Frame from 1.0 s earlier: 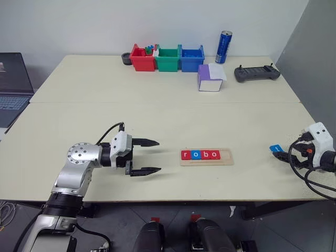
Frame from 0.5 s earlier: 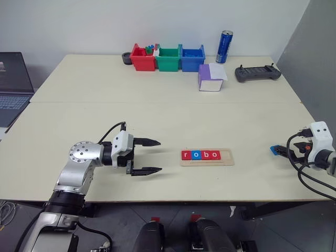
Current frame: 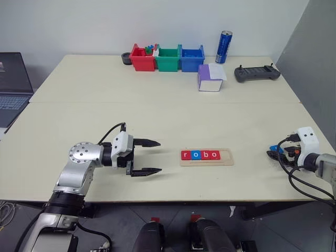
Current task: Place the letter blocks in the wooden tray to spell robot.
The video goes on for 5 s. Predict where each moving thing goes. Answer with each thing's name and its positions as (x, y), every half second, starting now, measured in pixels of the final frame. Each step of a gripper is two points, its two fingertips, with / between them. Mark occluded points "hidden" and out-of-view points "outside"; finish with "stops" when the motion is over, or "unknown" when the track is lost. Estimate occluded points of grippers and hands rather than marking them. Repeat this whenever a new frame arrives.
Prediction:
blue letter t block: (276, 150) (255, 133) (243, 151) (245, 153) (244, 153) (244, 153) (243, 152) (242, 152) (236, 151) (219, 148) (226, 153)
left gripper: (161, 144)/(162, 169) (161, 143)/(161, 167) (160, 142)/(161, 167) (160, 142)/(161, 166) (158, 141)/(159, 165) (155, 149)/(157, 174) (156, 147)/(157, 172) (157, 142)/(160, 167) (157, 136)/(161, 162) (156, 142)/(159, 167) (158, 144)/(160, 170)
right gripper: (281, 148)/(267, 152) (260, 132)/(250, 135) (249, 149)/(237, 151) (250, 148)/(241, 155) (250, 142)/(247, 162) (246, 144)/(248, 164) (245, 148)/(246, 157) (245, 147)/(246, 158) (239, 147)/(240, 157) (223, 143)/(223, 154) (228, 148)/(229, 159)

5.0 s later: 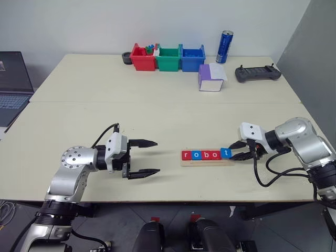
left gripper: (158, 144)/(160, 170) (157, 144)/(160, 170) (156, 144)/(159, 170) (156, 144)/(159, 170) (156, 144)/(159, 170) (156, 144)/(158, 169) (155, 143)/(158, 169) (155, 143)/(158, 169) (154, 143)/(157, 169) (139, 140)/(143, 166) (120, 137)/(125, 164)
right gripper: (228, 148)/(229, 159) (226, 148)/(228, 159) (227, 149)/(229, 160) (227, 149)/(229, 160) (226, 148)/(230, 165) (229, 141)/(234, 162) (229, 156)/(229, 161) (226, 158)/(226, 161) (225, 158)/(224, 160) (256, 142)/(256, 146) (290, 140)/(290, 153)

